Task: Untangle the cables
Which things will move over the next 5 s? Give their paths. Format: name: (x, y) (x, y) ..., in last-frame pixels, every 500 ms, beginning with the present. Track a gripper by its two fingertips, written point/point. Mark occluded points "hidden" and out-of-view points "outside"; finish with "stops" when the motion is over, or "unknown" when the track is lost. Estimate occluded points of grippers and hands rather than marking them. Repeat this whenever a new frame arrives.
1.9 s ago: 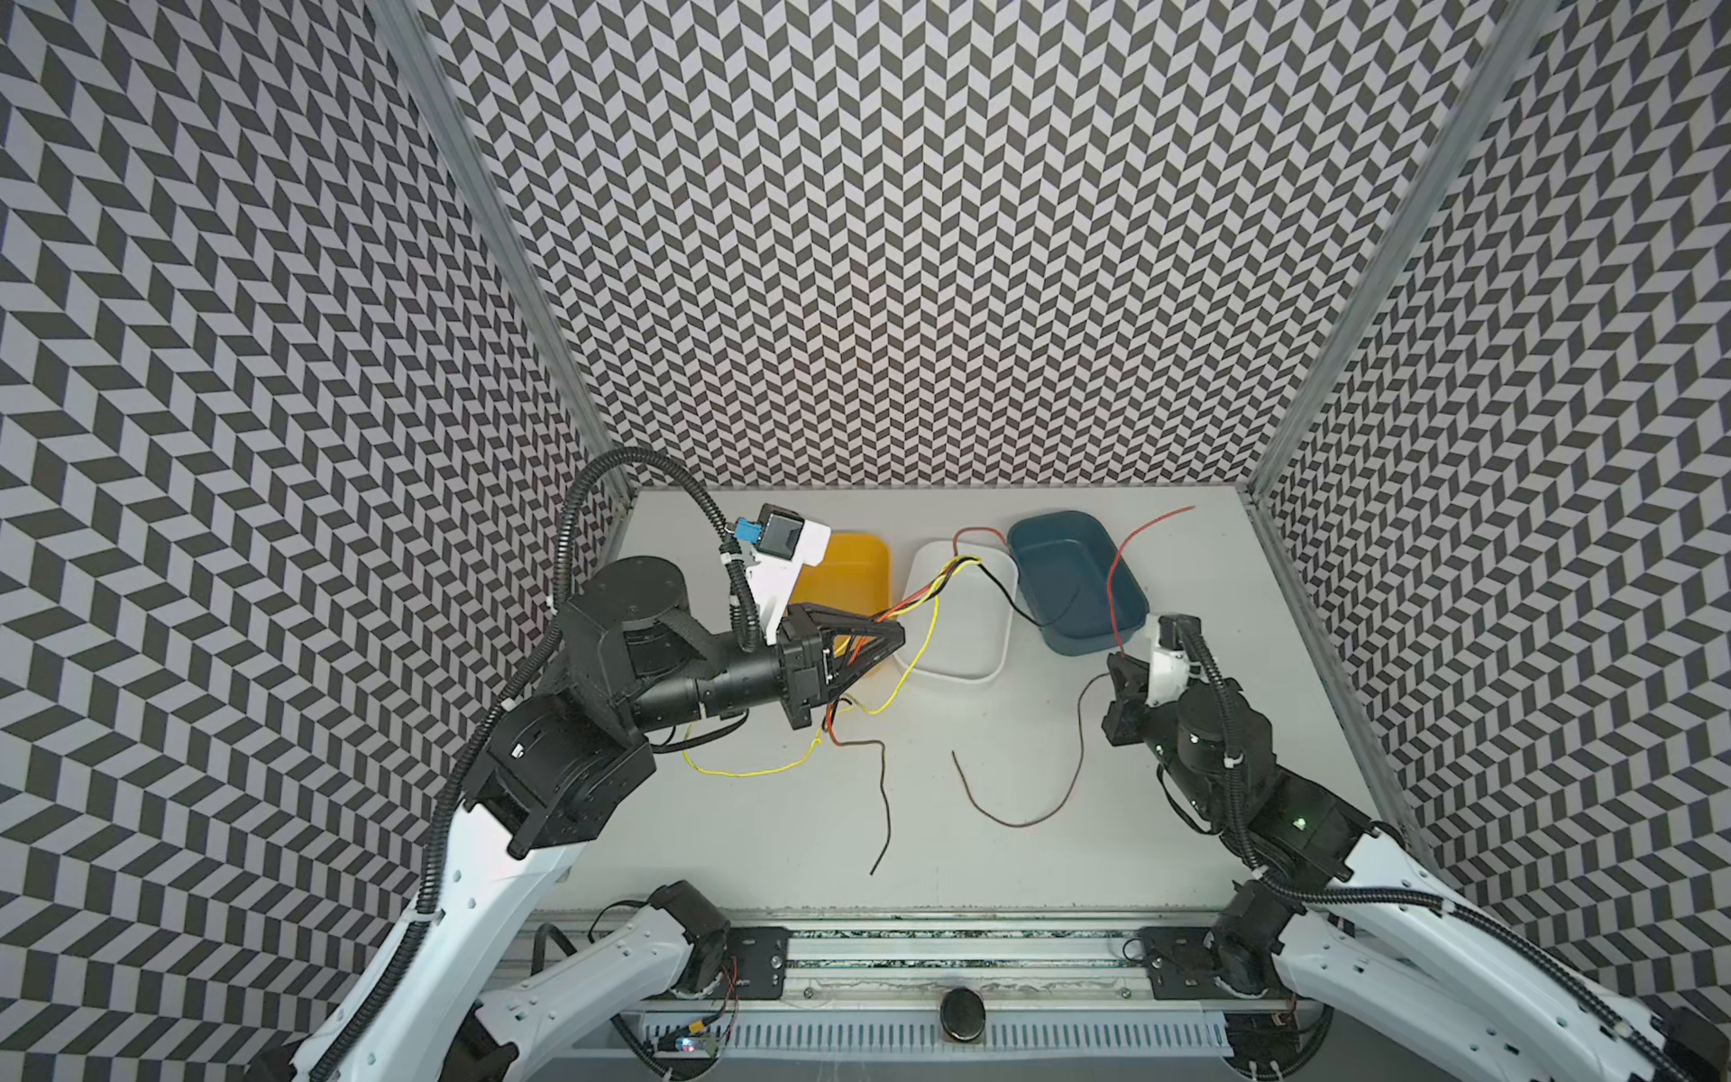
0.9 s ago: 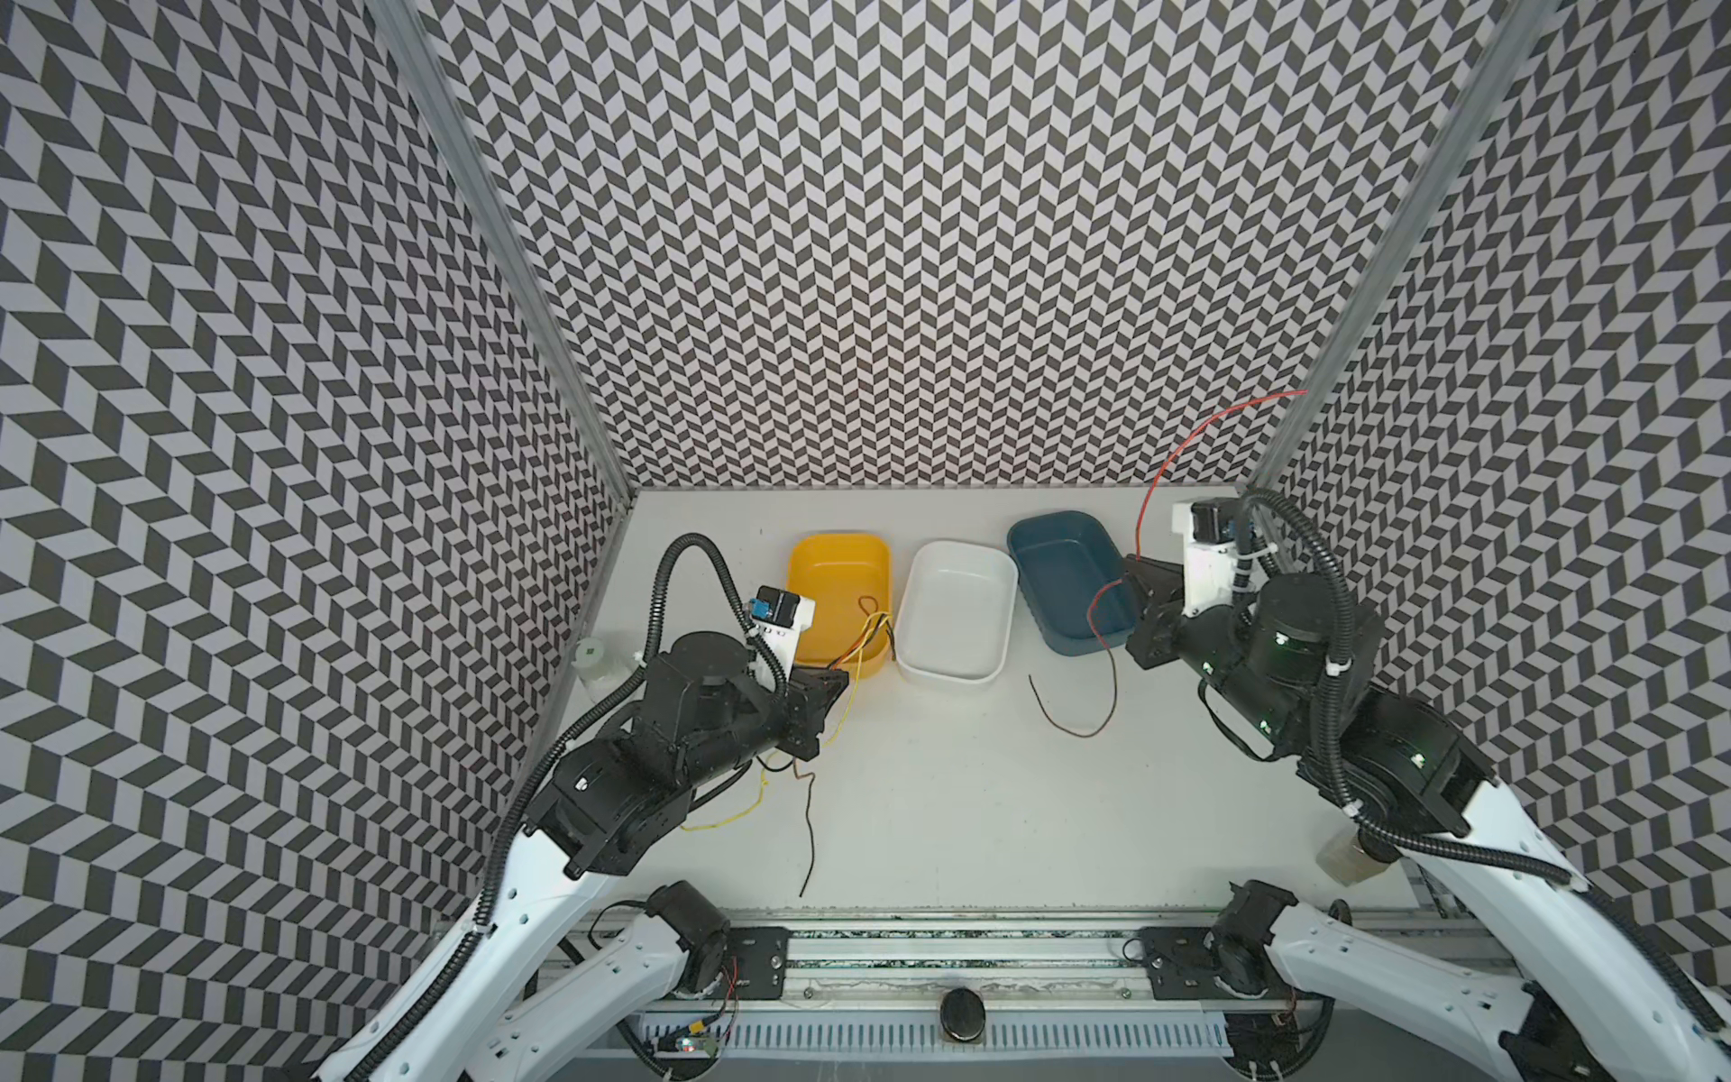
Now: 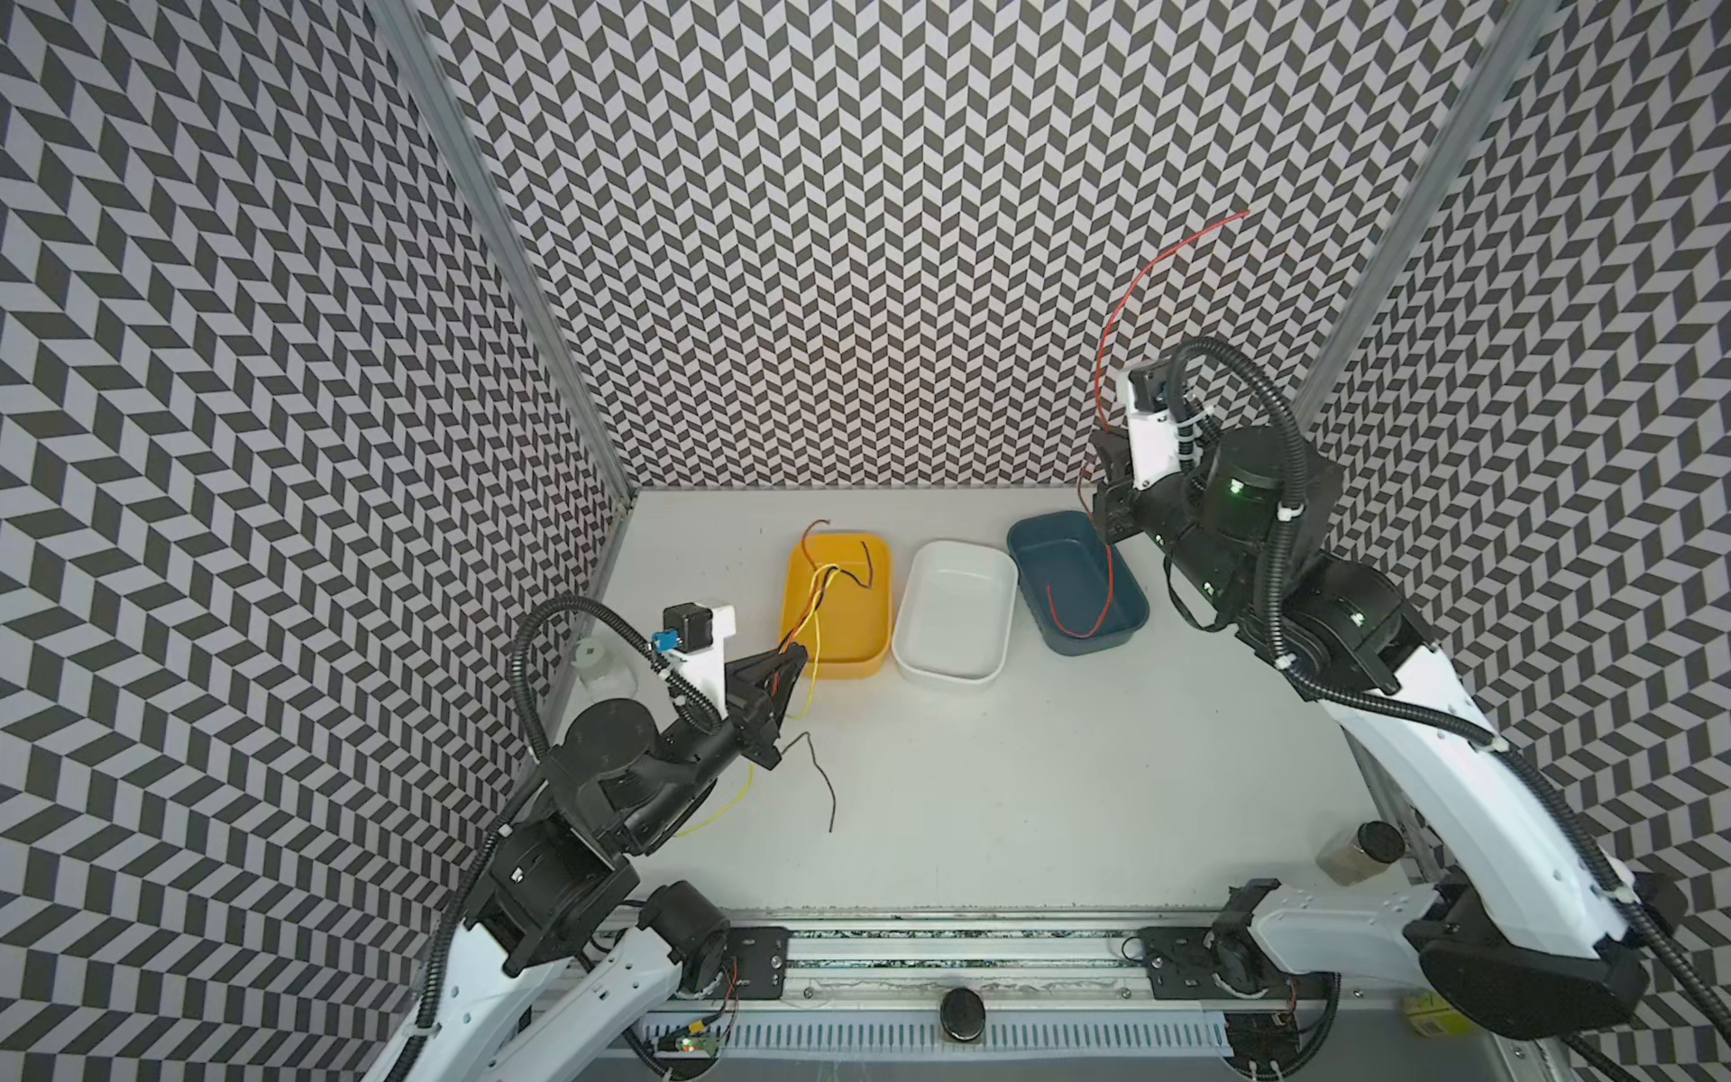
red cable: (1104, 425) (1095, 400) (1030, 400) (965, 391) (922, 384) (872, 404) (826, 448) (819, 516) (832, 578) (837, 598) (838, 607)
red cable: (798, 674) (755, 682) (744, 682) stops
yellow cable: (779, 676) (730, 695) (725, 695) stops
black cable: (801, 644) (744, 649) (736, 649) (729, 649) stops
robot's left gripper: (804, 648)/(806, 649) (751, 652)/(753, 652) (741, 650)/(744, 650) (736, 649)/(739, 649) stops
robot's right gripper: (1109, 427)/(1109, 427) (1094, 396)/(1094, 396) (1027, 387)/(1027, 387) (962, 385)/(962, 384) (932, 377)/(932, 377) (866, 394)/(866, 394) (820, 431)/(820, 431) (812, 484)/(812, 484) (826, 564)/(826, 564) (837, 574)/(837, 574) (844, 620)/(844, 620)

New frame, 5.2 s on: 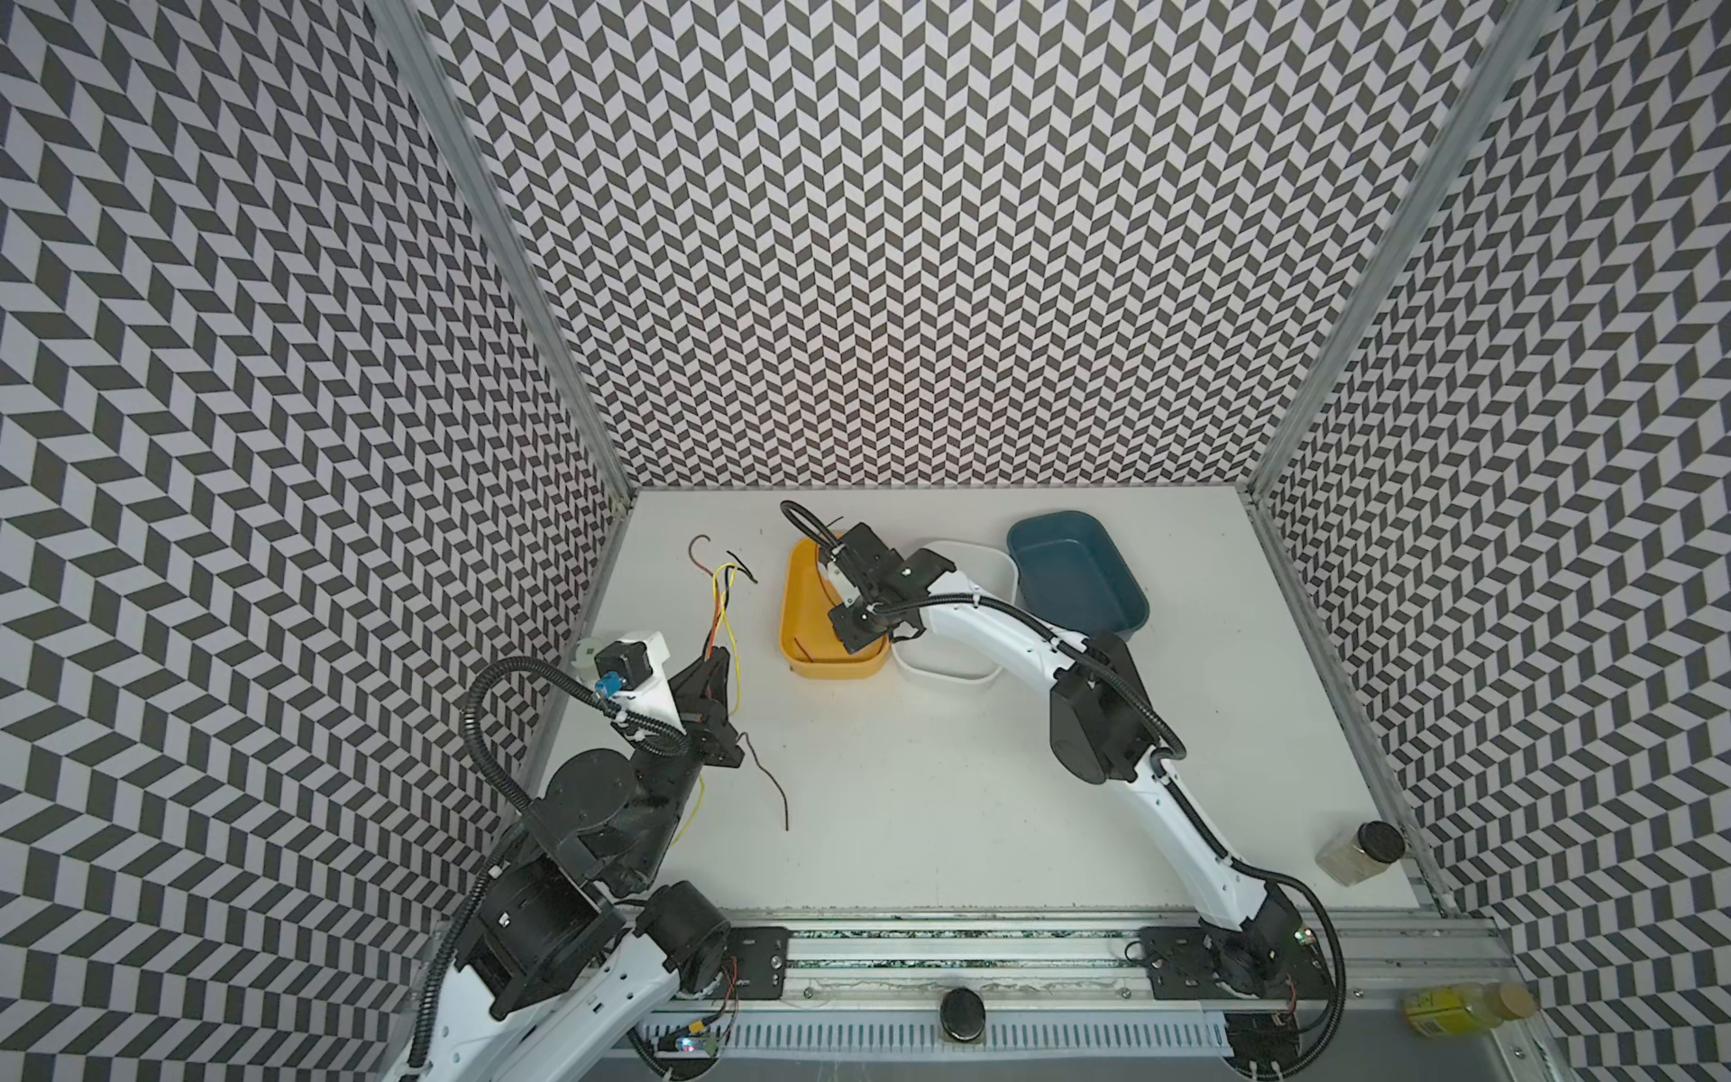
red cable: (838, 611) (840, 610) (841, 609) (859, 615) (874, 606) (876, 605) (876, 606) (873, 607) (870, 608) (855, 614) (845, 628)
robot's right gripper: (843, 621)/(844, 621) (844, 631)/(853, 626) (836, 617)/(856, 605) (850, 584)/(879, 568) (956, 528)/(985, 534) (947, 540)/(974, 554) (942, 540)/(965, 555) (941, 547)/(957, 558) (944, 552)/(946, 553) (881, 539)/(881, 539) (844, 614)/(844, 614)

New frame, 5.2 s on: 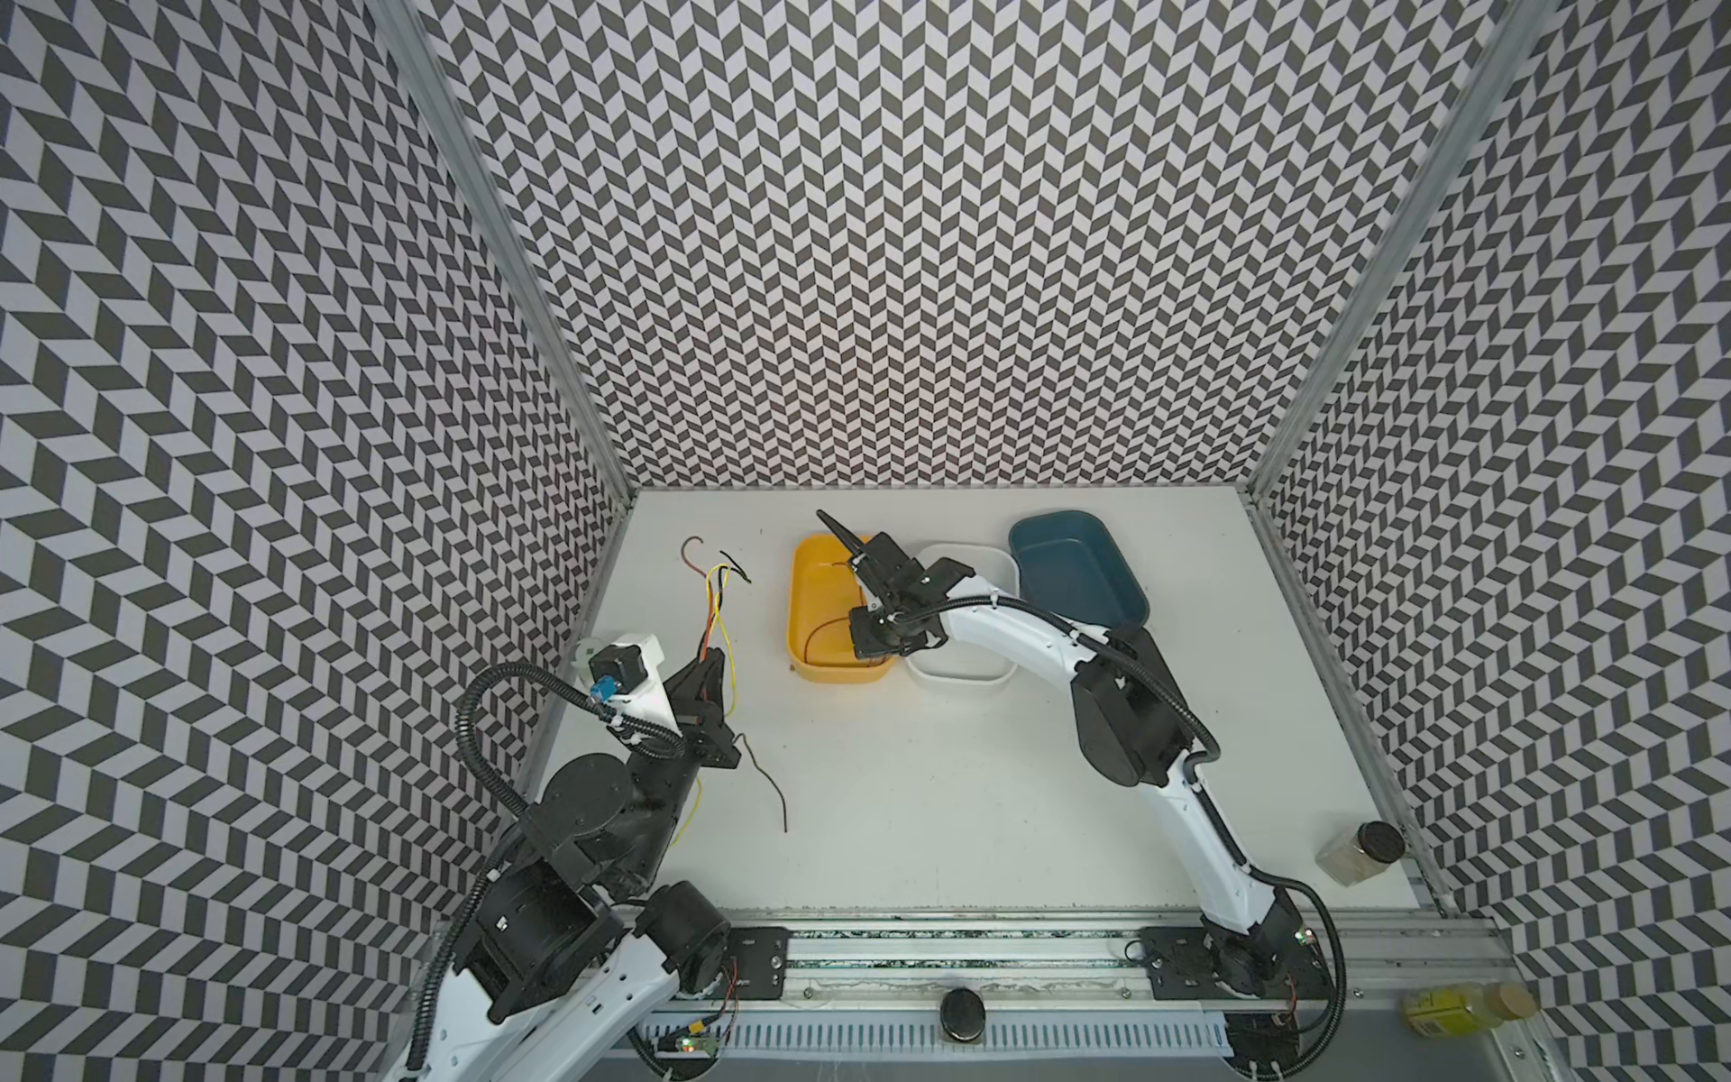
red cable: (730, 682) (730, 682) (730, 682) (757, 691) (823, 715) (857, 731) (869, 739) (882, 739) (891, 721) (884, 741) (884, 742)
yellow cable: (714, 695) (714, 695) (714, 695) (741, 699) (807, 708) (841, 716) (853, 721) (861, 726) (863, 730) (865, 724) (868, 716)
black cable: (719, 649) (719, 649) (719, 649) (751, 655) (831, 670) (872, 679) (886, 683) (902, 668) (939, 632) (901, 677) (894, 685)
robot's left gripper: (718, 651)/(721, 651) (718, 651)/(721, 651) (718, 650)/(721, 650) (740, 650)/(743, 650) (842, 676)/(844, 677) (882, 682)/(885, 683) (890, 684)/(892, 685) (905, 700)/(906, 701) stops
robot's right gripper: (860, 635)/(860, 635) (852, 622)/(859, 621) (846, 619)/(872, 613) (846, 578)/(878, 569) (934, 583)/(957, 570) (929, 648)/(942, 651) (914, 639)/(918, 650) (926, 614)/(928, 617) (940, 608)/(940, 607) (978, 626)/(996, 609) (948, 640)/(959, 632)

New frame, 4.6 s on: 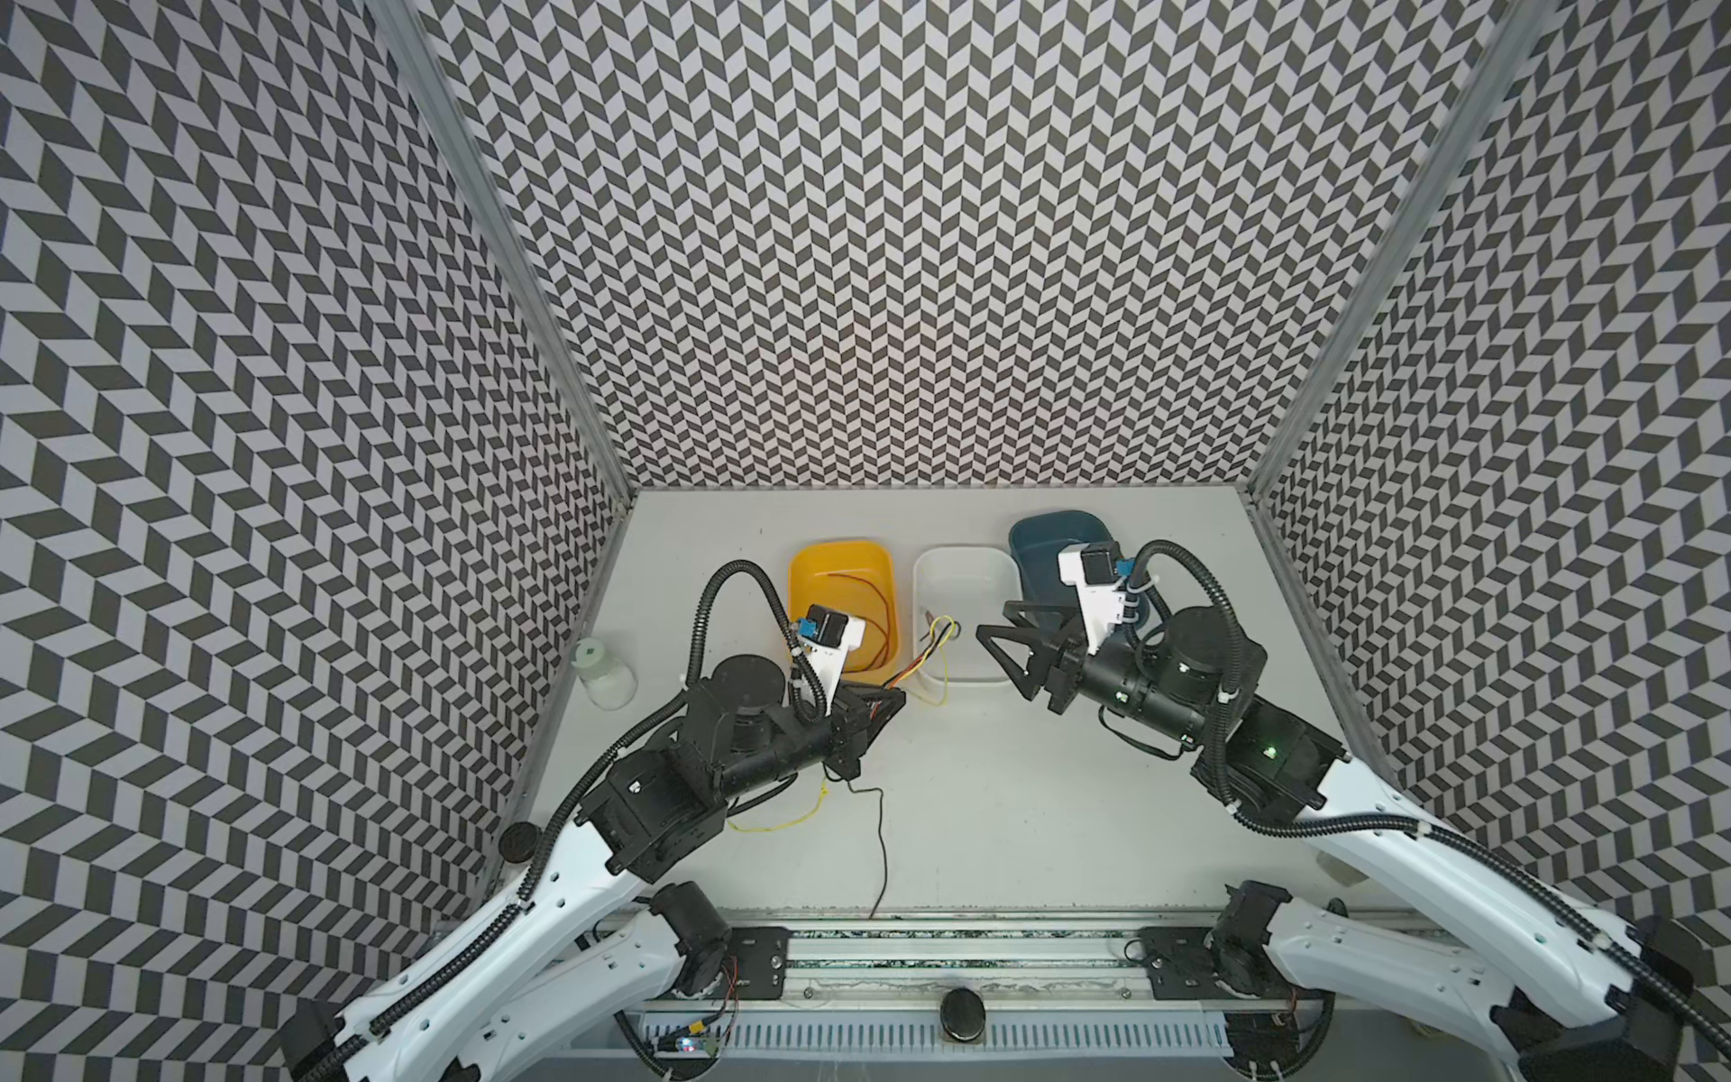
red cable: (882, 747) (884, 741) (884, 741) (888, 735) (909, 733) (901, 728) (916, 735) (921, 734) (929, 703) (927, 675) (938, 662)
yellow cable: (865, 722) (868, 714) (868, 714) (864, 712) (877, 702) (866, 696) (878, 698) (888, 696) (892, 689) (889, 673) (911, 665)
black cable: (890, 690) (895, 684) (901, 679) (901, 667) (918, 658) (907, 652) (924, 659) (929, 651) (939, 636) (944, 621) (968, 605)
robot's left gripper: (902, 697)/(904, 698) (904, 696)/(905, 697) (905, 695)/(907, 696) (898, 676)/(924, 692) (919, 672)/(921, 673) (907, 662)/(909, 663) (921, 671)/(922, 671) (934, 668)/(935, 669) (930, 653)/(947, 663) (915, 618)/(938, 633) (911, 620)/(942, 638)
robot's right gripper: (982, 627)/(1005, 607) (938, 648)/(949, 644) (926, 649)/(926, 649) (943, 634)/(944, 634) (967, 625)/(967, 625) (1047, 593)/(1047, 593) (982, 635)/(990, 630) (947, 634)/(954, 632) (951, 613)/(951, 613) (956, 601)/(956, 601) (964, 616)/(964, 616)

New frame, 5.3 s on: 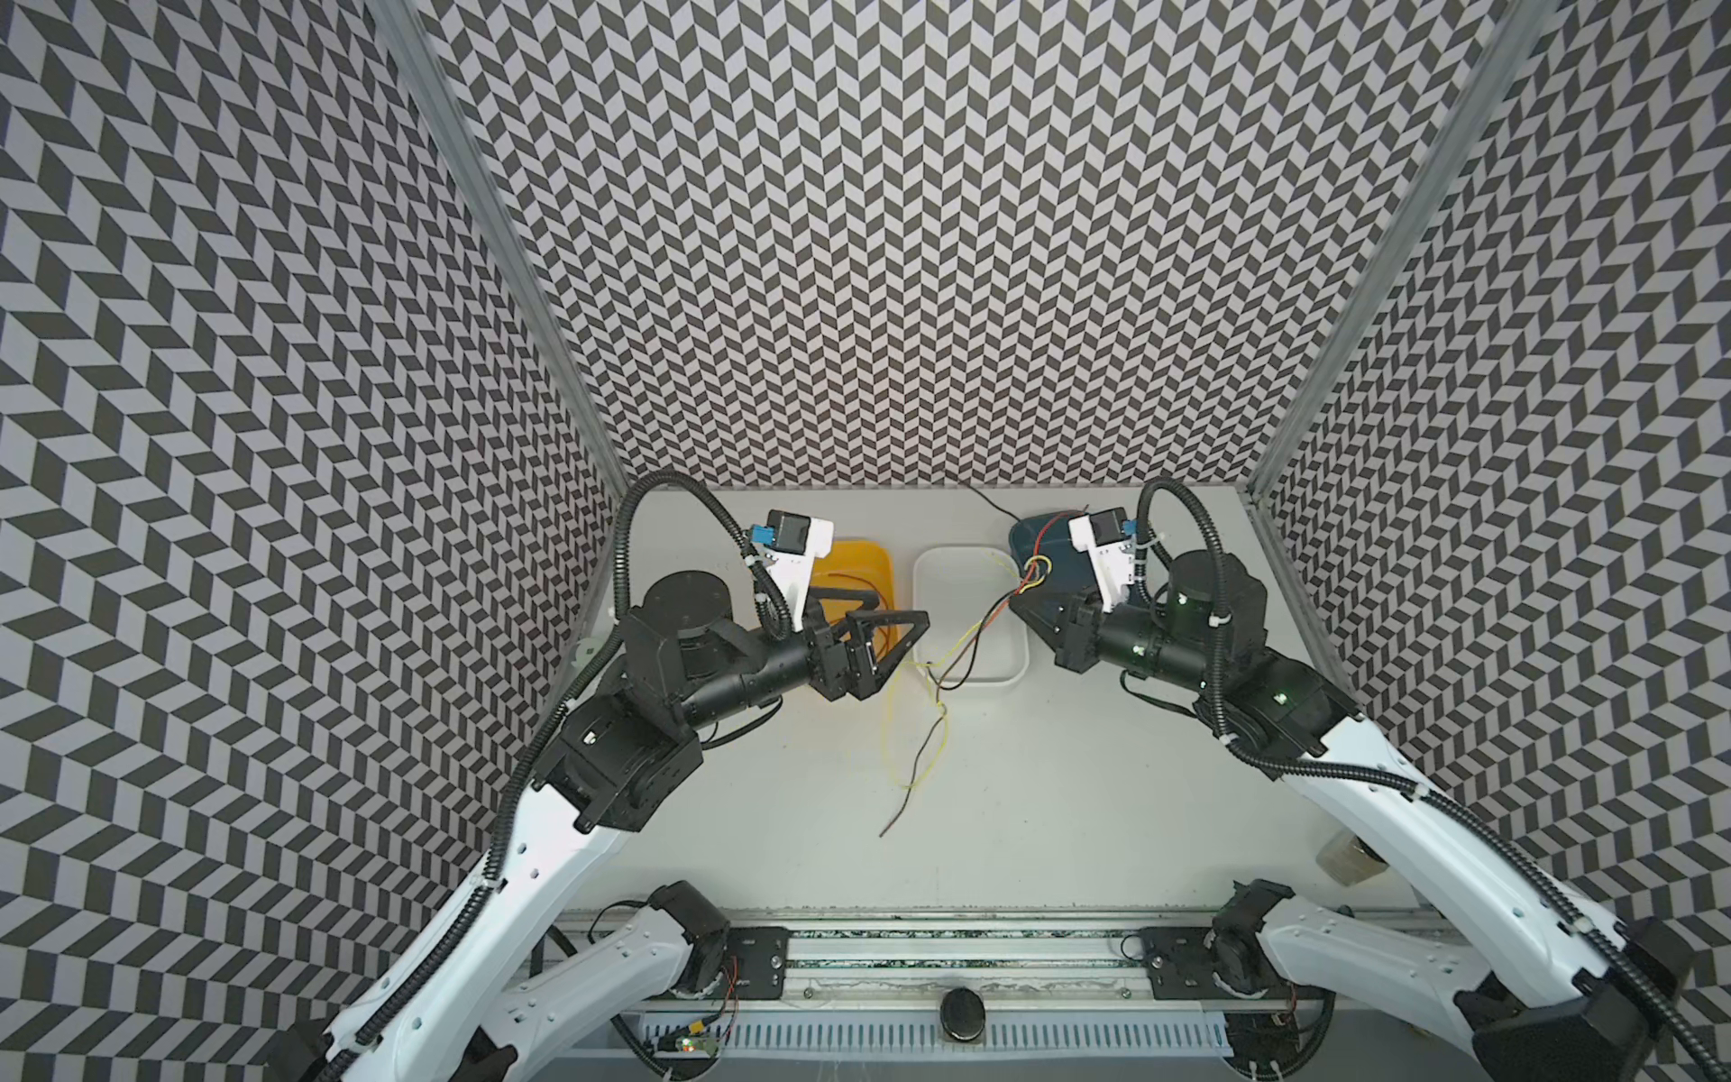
red cable: (957, 665) (974, 679) (964, 700) (960, 712) (960, 717) (960, 722) (960, 722) (965, 716) (955, 698) (953, 706) (961, 723)
yellow cable: (947, 668) (930, 695) (919, 720) (913, 729) (913, 729) (918, 734) (918, 736) (928, 744) (921, 679) (917, 634) (939, 651)
black cable: (1001, 595) (998, 628) (981, 643) (974, 649) (974, 652) (974, 659) (972, 660) (971, 647) (948, 617) (943, 603) (959, 602)
robot's left gripper: (882, 600)/(929, 621) (893, 610)/(938, 625) (943, 637)/(972, 644) (962, 651)/(981, 657) (971, 659)/(980, 662) (966, 656)/(978, 661) (972, 660)/(973, 660) (923, 619)/(925, 620) (897, 598)/(898, 598) (905, 593)/(906, 593) (918, 602)/(919, 602)
robot's right gripper: (1010, 599)/(1010, 599) (1007, 619)/(1007, 619) (989, 637)/(989, 637) (987, 642)/(987, 642) (987, 644)/(987, 644) (986, 652)/(986, 652) (986, 653)/(986, 653) (991, 664)/(991, 664) (994, 673)/(996, 670) (978, 667)/(987, 653) (944, 667)/(963, 645)

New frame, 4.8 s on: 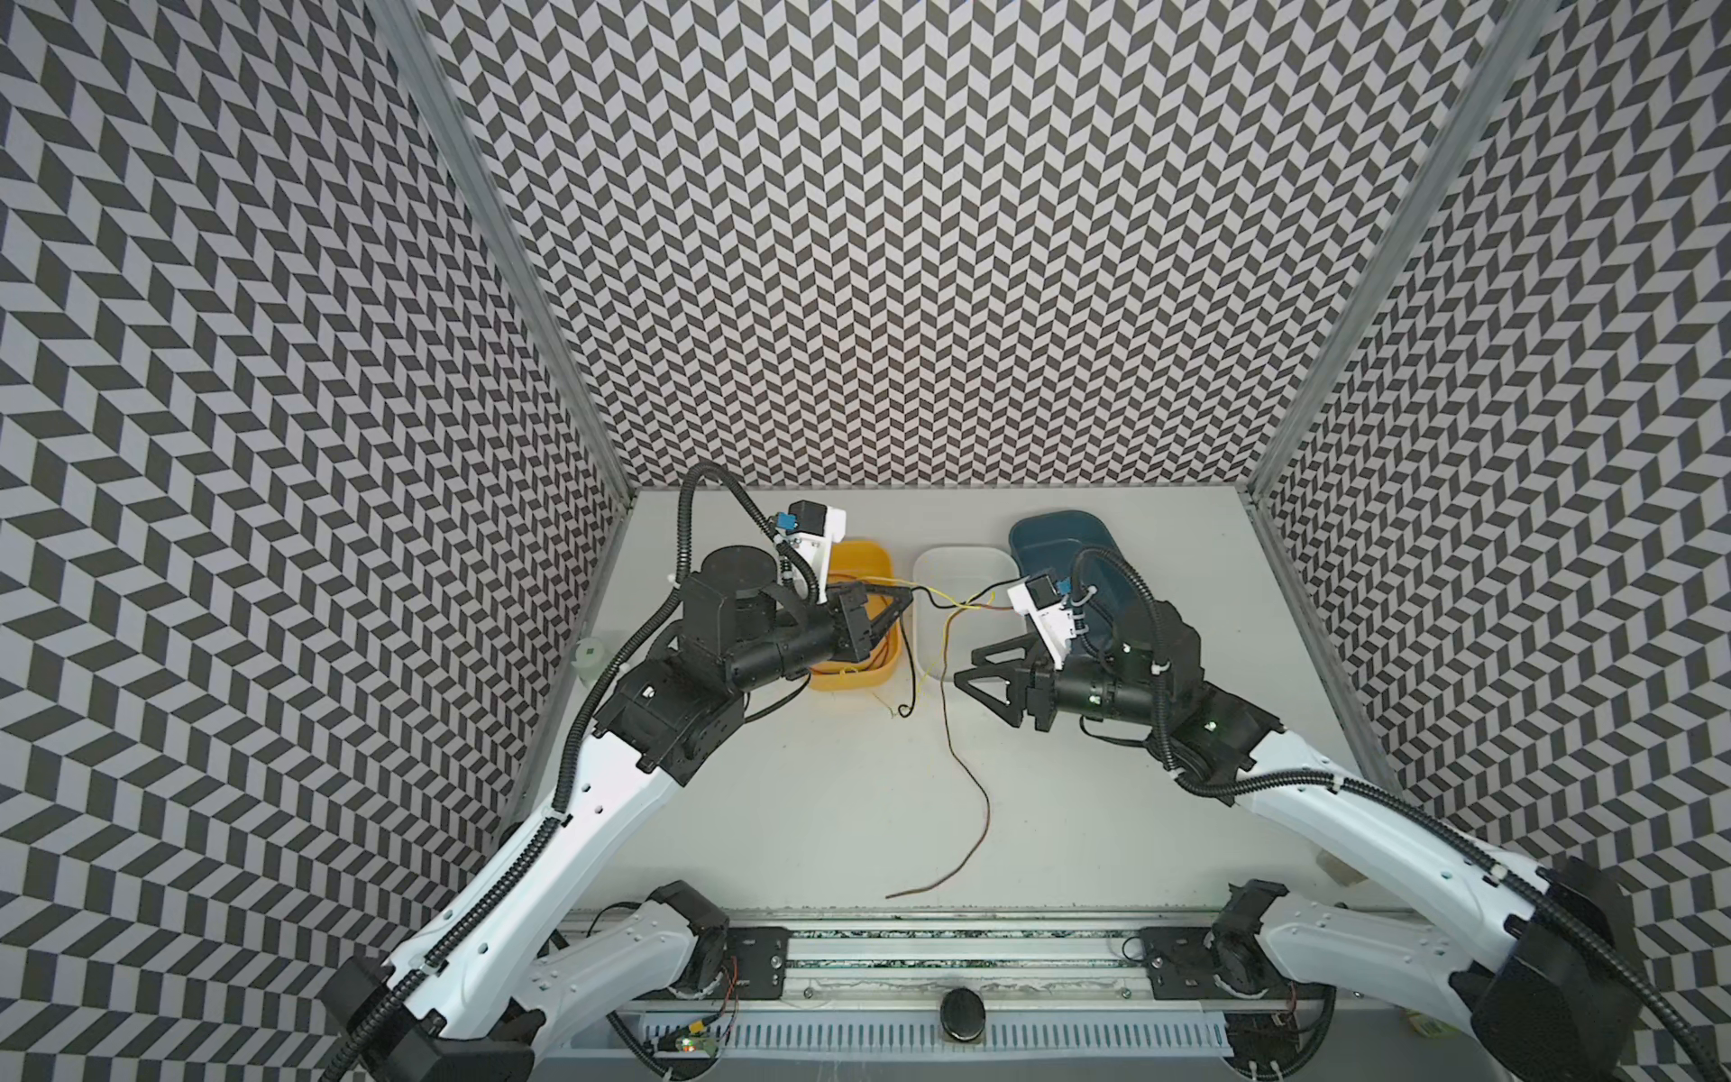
red cable: (960, 722) (963, 725) (961, 792) stops
yellow cable: (922, 636) (963, 674) (1018, 669) (1077, 674) (1074, 699) (1071, 724) (1072, 741) stops
black cable: (952, 603) (968, 601) (975, 610) (952, 657) (1002, 656) (1039, 659) (1027, 676) stops
robot's left gripper: (909, 595)/(910, 595) (920, 603)/(921, 603) (912, 606)/(914, 606) (873, 591)/(874, 590) (845, 549)/(854, 549) (967, 631)/(1006, 644) (978, 637)/(1019, 652) (985, 655)/(1013, 667) (991, 651)/(1009, 659) stops
robot's right gripper: (956, 676)/(970, 656) (957, 633)/(979, 617) (992, 633)/(992, 633) (1059, 625)/(1059, 625) (1074, 646)/(1074, 646) (1018, 661)/(1018, 661) (999, 682)/(999, 682) (1000, 684)/(1000, 684) stops

